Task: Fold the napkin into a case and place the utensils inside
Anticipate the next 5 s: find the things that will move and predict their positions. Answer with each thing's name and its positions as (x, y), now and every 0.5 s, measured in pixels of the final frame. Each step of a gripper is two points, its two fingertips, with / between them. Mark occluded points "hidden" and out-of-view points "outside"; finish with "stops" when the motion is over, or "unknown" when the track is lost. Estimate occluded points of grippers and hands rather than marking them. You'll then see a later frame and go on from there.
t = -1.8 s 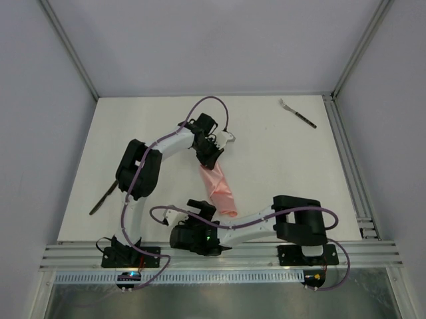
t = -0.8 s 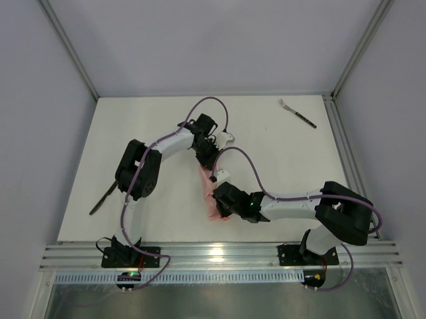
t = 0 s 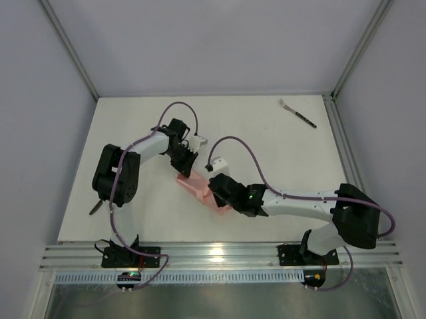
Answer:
silver fork with dark handle: (298, 114) (298, 114) (298, 114) (298, 114) (298, 114) hidden (298, 114) (298, 114) (300, 114) (276, 101) (231, 101)
robot's left gripper: (188, 176)/(189, 177) (180, 175)/(183, 178) (176, 186)/(178, 188) (176, 186)/(178, 188) (174, 166)/(179, 171) (131, 131)/(146, 139) (125, 130)/(145, 138) (125, 133)/(145, 140) (124, 133)/(144, 140) (142, 138)/(156, 144) (189, 142)/(200, 156)
robot's right gripper: (216, 193)/(216, 193) (220, 200)/(220, 200) (224, 190)/(224, 190) (222, 197)/(222, 197) (223, 190)/(226, 189) (267, 81)/(291, 80) (293, 108)/(310, 108) (292, 118)/(307, 116) (303, 124)/(305, 124) (292, 132)/(292, 132) (215, 124)/(216, 124)

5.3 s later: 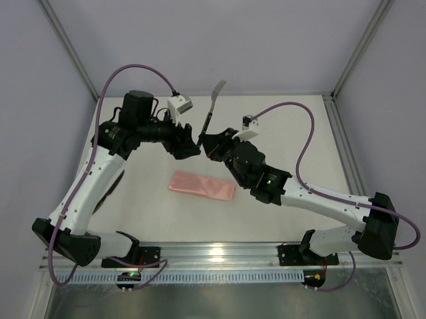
silver fork with dark handle: (210, 114) (208, 114) (208, 117) (209, 125) (210, 138) (211, 152) (212, 165) (215, 174) hidden hidden (231, 184)
robot's left gripper: (191, 139)/(201, 151) (195, 141)/(197, 144) (196, 144)/(196, 145) (196, 155)/(199, 159) (196, 158)/(197, 159) (193, 168)/(194, 169) (189, 189)/(189, 190) (190, 191)/(190, 191) (187, 190)/(189, 194) (173, 172)/(180, 178) (173, 180)/(178, 183)
robot's right gripper: (203, 135)/(203, 135) (198, 135)/(198, 135) (197, 137)/(197, 138) (200, 149)/(200, 149) (198, 148)/(199, 148) (208, 164)/(221, 157) (211, 180)/(208, 166) (208, 174)/(207, 170) (214, 175)/(213, 173) (232, 182)/(232, 181) (228, 186)/(228, 184)

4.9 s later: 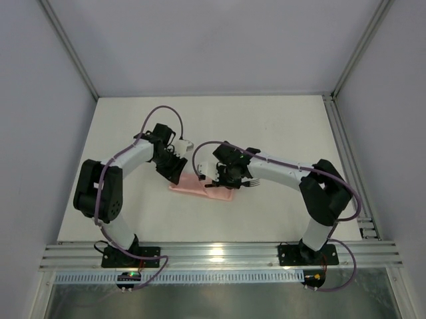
silver fork with dark handle: (232, 184) (228, 182) (218, 182) (210, 181) (210, 181) (210, 181) (209, 181) (205, 180) stops
robot's left gripper: (172, 179)/(178, 183) (176, 183)/(177, 184) (177, 184)/(179, 185) (176, 183)/(178, 185) (174, 182)/(177, 184) (174, 182)/(176, 183) (174, 184)/(176, 185) (174, 183)/(176, 185) (134, 164)/(144, 168) (103, 201)/(114, 203) (100, 203)/(108, 204)
robot's right gripper: (229, 187)/(229, 186) (225, 185)/(225, 184) (212, 184)/(212, 182) (206, 184)/(207, 180) (206, 177)/(210, 163) (244, 169)/(245, 168) (244, 181)/(244, 181) (231, 179)/(231, 178) (238, 177)/(244, 174) (236, 170)/(245, 166) (238, 172)/(246, 168)

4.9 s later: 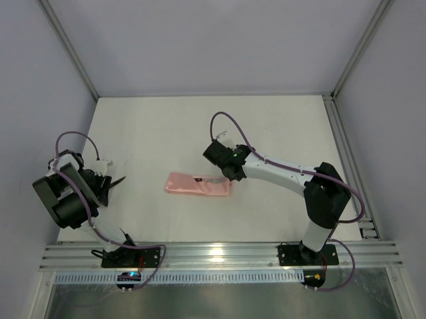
dark table knife: (102, 190) (102, 191) (99, 187) (103, 188) (127, 177) (171, 170) (229, 178) (227, 181) (225, 183) stops
robot's left gripper: (98, 203)/(108, 205) (89, 187)/(100, 192) (89, 195)/(92, 197) (95, 196)/(96, 197) (121, 187)/(122, 187) (163, 176)/(164, 177) (220, 182)/(220, 183) (219, 184)/(219, 185) (211, 185)/(211, 187) (210, 184)/(209, 192) (189, 169)/(191, 175)
robot's right gripper: (238, 172)/(246, 167) (237, 173)/(246, 168) (238, 175)/(247, 170) (239, 176)/(247, 171) (238, 176)/(246, 171) (246, 176)/(255, 173) (264, 175)/(273, 174) (266, 176)/(276, 176) (261, 182)/(270, 181) (259, 188)/(260, 188) (258, 186)/(258, 186)

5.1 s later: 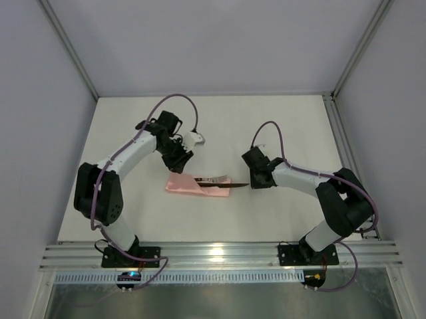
pink napkin: (198, 185) (198, 185) (198, 186) (197, 187) (197, 187) (197, 187) (197, 187) (197, 187) (196, 185) (229, 161) (264, 141)
silver fork with dark handle: (202, 179) (202, 180) (201, 181) (200, 181) (200, 181) (200, 181) (200, 181) (200, 180) (198, 178) (232, 155) (267, 136)
dark table knife: (223, 185) (218, 186) (208, 188) (202, 189) (201, 189) (201, 189) (201, 189) (201, 188) (201, 186) (233, 163) (267, 143)
robot's left gripper: (179, 168)/(182, 173) (163, 187)/(165, 188) (165, 191)/(166, 193) (165, 194)/(166, 195) (163, 193)/(165, 195) (161, 190)/(163, 192) (161, 185)/(165, 188) (164, 184)/(169, 188) (160, 181)/(165, 184) (151, 177)/(156, 181) (145, 175)/(151, 179)
robot's right gripper: (258, 185)/(258, 185) (248, 185)/(248, 185) (232, 186)/(232, 186) (227, 184)/(227, 184) (231, 174)/(234, 172) (206, 184)/(209, 180) (225, 179)/(232, 177) (227, 180)/(229, 180) (226, 177)/(226, 177) (254, 157)/(254, 157) (295, 141)/(295, 141)

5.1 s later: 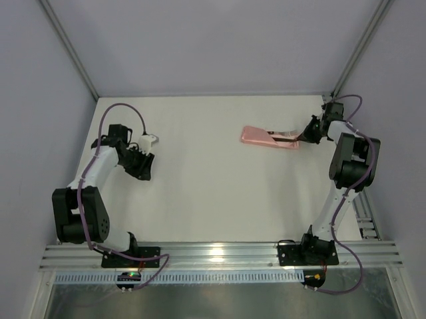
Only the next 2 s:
pink napkin: (270, 138) (279, 128) stops
silver fork with dark handle: (274, 133) (280, 122) stops
dark table knife: (274, 140) (281, 128) stops
robot's left gripper: (145, 175)/(150, 179) (140, 174)/(146, 178) (139, 174)/(145, 178) (126, 168)/(143, 178) (125, 178)/(144, 189)
robot's right gripper: (298, 139)/(298, 139) (304, 123)/(304, 123) (305, 122)/(309, 124) (337, 106)/(353, 113) (331, 165)/(350, 179)

